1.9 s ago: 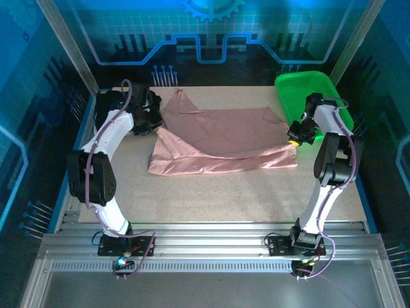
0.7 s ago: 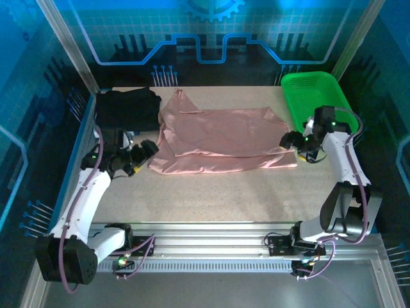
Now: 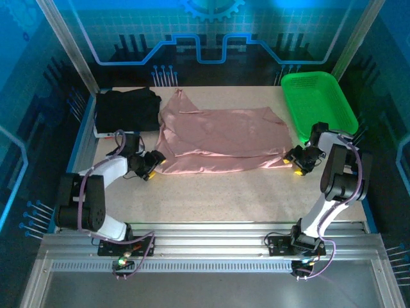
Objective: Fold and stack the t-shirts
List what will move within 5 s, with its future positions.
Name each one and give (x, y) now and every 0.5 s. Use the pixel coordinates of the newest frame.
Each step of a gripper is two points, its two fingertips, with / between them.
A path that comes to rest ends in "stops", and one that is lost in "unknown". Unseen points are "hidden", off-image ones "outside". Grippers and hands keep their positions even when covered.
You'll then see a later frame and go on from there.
pink t-shirt: (218, 138) (218, 138) (218, 151) (217, 162) stops
robot's left gripper: (155, 172)/(164, 161) (157, 169)/(157, 169) (151, 182)/(151, 182) (147, 204)/(150, 200) (148, 180)/(159, 171) (168, 186)/(178, 184) (170, 186)/(177, 185) (168, 186)/(176, 185) (168, 187)/(176, 186) (172, 187)/(173, 187) (175, 177)/(175, 177)
robot's right gripper: (286, 162)/(295, 171) (292, 166)/(292, 166) (298, 173)/(298, 173) (297, 186)/(301, 189) (281, 157)/(299, 168) (261, 161)/(281, 165) stops

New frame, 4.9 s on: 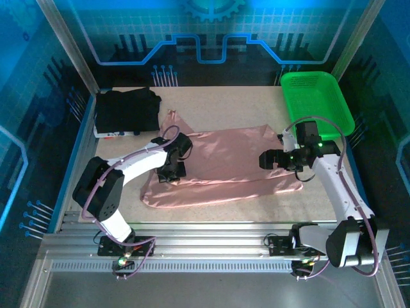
robot's left gripper: (174, 180)/(174, 180) (177, 165)/(177, 165) (184, 154)/(184, 154) (190, 152)/(192, 153) (191, 141)/(198, 142) (172, 170)/(181, 166) (179, 182)/(186, 178) (186, 184)/(193, 181) (207, 175)/(214, 172) (222, 173)/(230, 170) (249, 176)/(253, 175)
robot's right gripper: (261, 163)/(281, 165) (262, 164)/(283, 166) (264, 173)/(284, 179) (263, 175)/(284, 181) (259, 174)/(280, 179) (265, 175)/(276, 178) (272, 179)/(272, 179) (270, 167)/(271, 168) (271, 161)/(274, 162) (264, 142)/(273, 147) (272, 161)/(274, 162)

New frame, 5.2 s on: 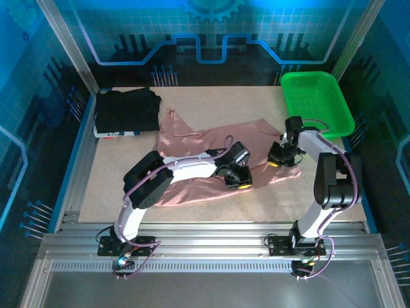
pink t-shirt: (217, 160) (217, 160) (218, 159) (220, 157) (220, 159) (218, 166) (217, 170) (216, 173) stops
robot's left gripper: (247, 185)/(249, 184) (233, 172)/(235, 171) (225, 161)/(227, 160) (202, 146)/(213, 140) (170, 184)/(178, 179) (161, 196)/(168, 191) (153, 205)/(163, 197) (156, 152)/(168, 141) (165, 145)/(173, 137) (167, 147)/(174, 141) (170, 144)/(173, 142)
robot's right gripper: (270, 163)/(270, 163) (263, 167)/(263, 167) (261, 159)/(265, 162) (264, 151)/(277, 158) (278, 165)/(285, 169) (280, 180)/(287, 183) (282, 194)/(289, 198) (273, 161)/(289, 169) (258, 142)/(273, 142) (255, 137)/(269, 137) (256, 138)/(270, 138)

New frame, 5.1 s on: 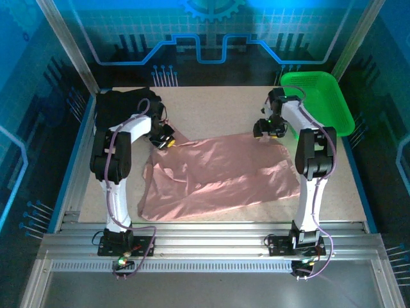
pink t-shirt: (216, 174) (216, 173) (216, 173) (216, 172) (216, 171) (217, 169) (217, 172) (216, 180) (216, 183) stops
robot's left gripper: (171, 144)/(172, 143) (177, 138)/(177, 138) (179, 129)/(180, 129) (179, 124)/(179, 124) (178, 120)/(178, 120) (170, 116)/(171, 116) (167, 131)/(167, 131) (163, 160)/(163, 160) (164, 182)/(164, 182) (167, 199)/(167, 199) (173, 205)/(175, 202)
robot's right gripper: (257, 137)/(271, 137) (257, 136)/(270, 135) (257, 142)/(267, 141) (263, 138)/(265, 138) (266, 132)/(266, 132) (277, 122)/(277, 122) (281, 126)/(281, 126) (285, 141)/(285, 141) (287, 155)/(288, 155) (288, 161)/(288, 161) (285, 165)/(295, 164)

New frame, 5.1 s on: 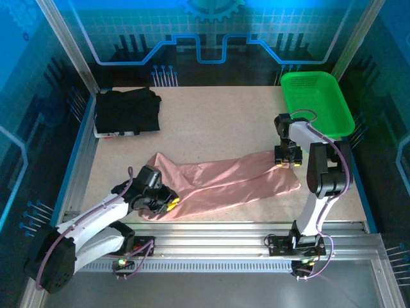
robot's left gripper: (175, 203)/(178, 200) (182, 188)/(189, 180) (162, 210)/(172, 204) (169, 204)/(177, 201) (169, 207)/(176, 203) (171, 206)/(177, 203) (174, 202)/(175, 202) (179, 201)/(179, 201) (193, 201)/(193, 201) (197, 208)/(200, 206) (175, 203)/(182, 195)
robot's right gripper: (282, 165)/(294, 165) (253, 156)/(275, 158) (243, 160)/(265, 162) (243, 161)/(264, 162) (245, 162)/(266, 163) (246, 162)/(267, 162) (248, 163)/(269, 164) (248, 162)/(269, 164) (248, 163)/(270, 163) (248, 163)/(269, 163) (245, 160)/(266, 161)

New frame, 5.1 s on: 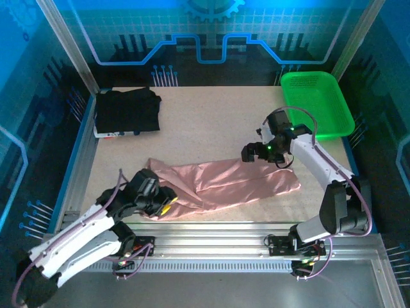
pink t-shirt: (217, 185) (217, 185) (217, 185) (217, 185) (217, 185) (217, 185) (217, 186) (216, 186) (214, 184) (213, 181) (216, 176)
robot's left gripper: (169, 206)/(176, 198) (158, 208)/(163, 202) (159, 202)/(163, 196) (161, 196)/(164, 193) (160, 192)/(160, 191) (154, 205)/(154, 205) (143, 202)/(155, 193) (154, 185)/(165, 176) (153, 178)/(162, 170) (151, 144)/(167, 131) (171, 170)/(172, 169)
robot's right gripper: (245, 159)/(266, 160) (243, 157)/(263, 158) (243, 157)/(263, 158) (242, 157)/(262, 158) (242, 157)/(262, 158) (238, 156)/(258, 158) (238, 157)/(257, 158) (259, 161)/(280, 165) (272, 169)/(294, 175) (273, 142)/(294, 147) (264, 181)/(265, 181)

